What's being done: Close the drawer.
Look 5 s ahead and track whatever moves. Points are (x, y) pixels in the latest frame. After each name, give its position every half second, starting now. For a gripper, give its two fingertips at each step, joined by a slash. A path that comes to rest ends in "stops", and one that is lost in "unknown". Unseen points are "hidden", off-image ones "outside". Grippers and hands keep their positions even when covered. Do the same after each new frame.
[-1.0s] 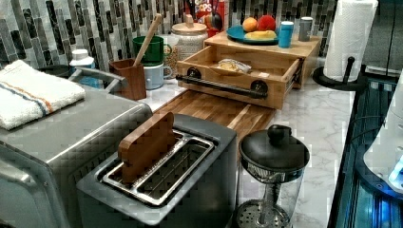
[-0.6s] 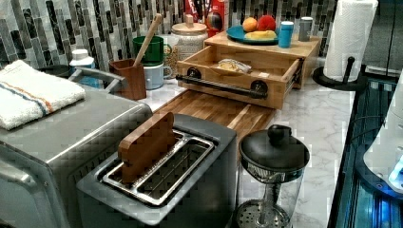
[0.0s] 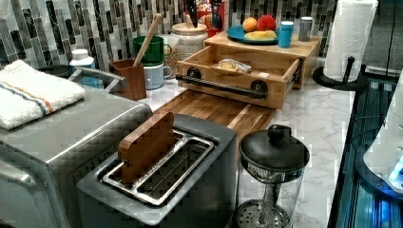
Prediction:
wooden drawer with black handle: (239, 76) (239, 76) (239, 76) (239, 76) (239, 76) (239, 75) (242, 73) (251, 65) (259, 59) stops
black robot gripper: (196, 27)/(215, 19) (199, 45)/(222, 40) (204, 61)/(207, 60) (198, 81)/(201, 79) (206, 96)/(208, 95) (217, 103)/(220, 102) (220, 104)/(223, 103) (232, 90)/(234, 89) (244, 79)/(247, 78) stops

